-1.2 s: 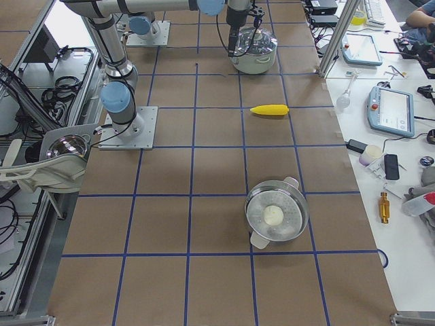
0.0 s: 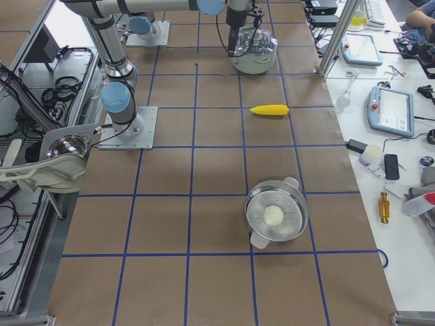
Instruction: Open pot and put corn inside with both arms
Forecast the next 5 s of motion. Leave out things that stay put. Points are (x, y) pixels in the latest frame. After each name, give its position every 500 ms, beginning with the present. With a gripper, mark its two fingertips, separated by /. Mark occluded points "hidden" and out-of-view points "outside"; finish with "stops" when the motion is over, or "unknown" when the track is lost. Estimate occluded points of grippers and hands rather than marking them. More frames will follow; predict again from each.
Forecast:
yellow corn cob: (270, 110) (270, 110) (270, 110) (270, 110) (270, 110) (270, 110) (270, 110) (270, 110) (270, 110) (271, 102) (273, 94)
glass pot lid: (255, 41) (255, 41) (255, 41) (255, 41) (256, 36) (257, 30) (256, 23) (253, 15) (251, 7) (247, 13) (242, 19)
right gripper: (231, 57)/(230, 52) (230, 57)/(230, 52) (230, 57)/(230, 52) (234, 62)/(234, 56) (243, 77)/(243, 71) (255, 96)/(254, 89) (262, 107)/(262, 100) (267, 112)/(266, 104) (271, 116)/(270, 108) (272, 108)/(271, 100) (273, 99)/(273, 92)
left gripper: outside outside (259, 29)/(259, 24) (257, 36)/(257, 31) (257, 34)/(257, 29) (258, 27)/(258, 23) (257, 20)/(257, 16) (254, 11)/(254, 8) (251, 4)/(251, 1) (248, 9)/(248, 6) (244, 15)/(244, 12)

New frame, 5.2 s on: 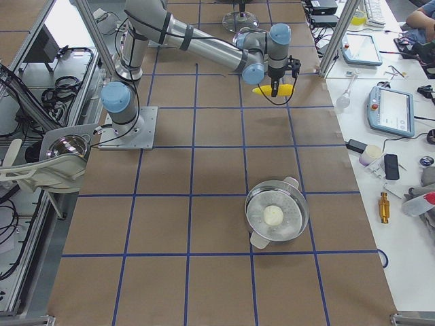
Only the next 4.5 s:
yellow corn cob: (273, 90) (267, 68) (262, 45) (257, 37) (255, 42) (253, 47) stops
right gripper: (274, 96)/(273, 88) (268, 73)/(267, 66) (262, 50)/(261, 43) (257, 41)/(257, 35) (253, 46)/(255, 41) (251, 49)/(254, 43) (254, 46)/(254, 40) (256, 52)/(256, 45) (253, 58)/(253, 52) (240, 60)/(240, 54)

